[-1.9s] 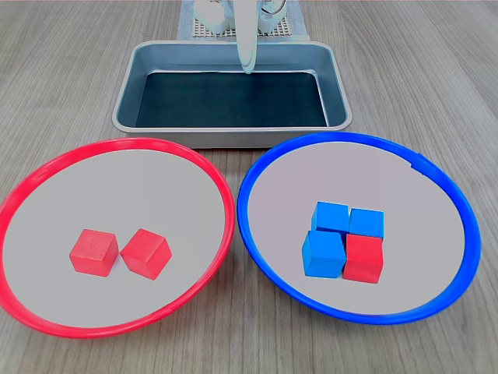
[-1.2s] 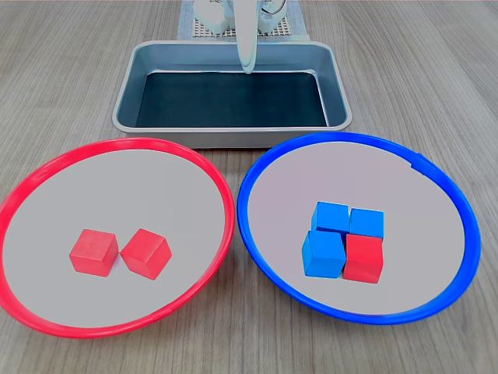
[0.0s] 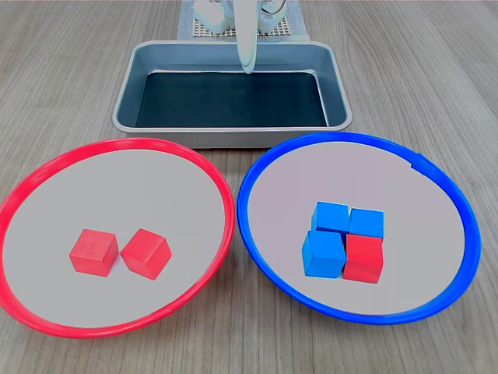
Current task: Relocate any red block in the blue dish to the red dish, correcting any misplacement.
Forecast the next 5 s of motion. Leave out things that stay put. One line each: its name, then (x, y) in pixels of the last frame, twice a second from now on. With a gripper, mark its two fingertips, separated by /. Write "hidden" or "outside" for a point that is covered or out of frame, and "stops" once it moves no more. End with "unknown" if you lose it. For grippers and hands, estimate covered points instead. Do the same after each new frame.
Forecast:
blue block: (324, 254) (324, 254) (324, 254) (324, 254) (324, 254) (324, 254) (324, 254) (324, 254) (323, 251) (323, 240) (324, 228)
blue block: (330, 221) (330, 221) (330, 221) (330, 221) (330, 221) (330, 221) (330, 221) (330, 221) (330, 220) (332, 210) (335, 200)
white robot gripper: (248, 72)/(246, 65) (248, 72)/(246, 65) (247, 72)/(245, 65) outside (231, 109)/(253, 104) (273, 172)/(311, 170) (315, 235)/(370, 235) (341, 276)/(405, 278) (341, 282)/(404, 285) (332, 278)/(390, 278) (330, 272)/(381, 270)

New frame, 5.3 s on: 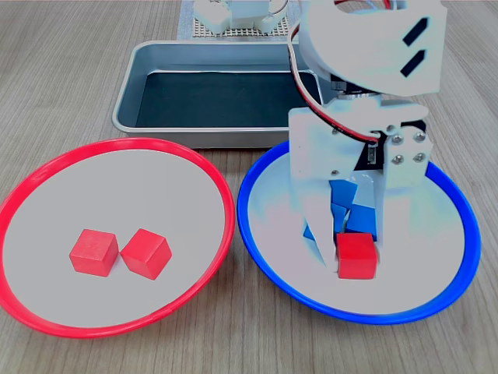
red block: (356, 256) (308, 200) (260, 144) (221, 140) (187, 172) (154, 203) (141, 217) (144, 219) (146, 221) stops
white robot gripper: (333, 270)/(381, 267) (284, 217)/(333, 218) (236, 163)/(285, 168) (199, 154)/(244, 165) (170, 175)/(207, 193) (141, 195)/(171, 220) (152, 169)/(175, 191) (190, 112)/(205, 124) (228, 55)/(236, 57) (247, 38)/(251, 32) (255, 48)/(254, 37)

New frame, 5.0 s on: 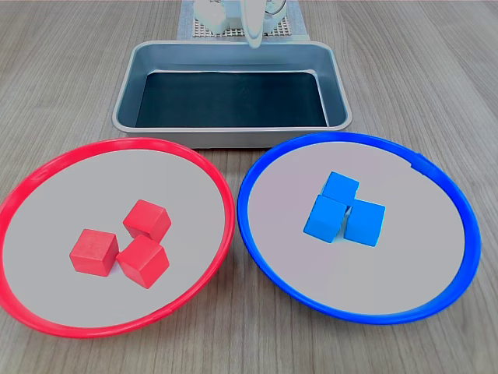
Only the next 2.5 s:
white robot gripper: (255, 48)/(254, 37) (248, 59)/(246, 51) (245, 69)/(242, 63) stops

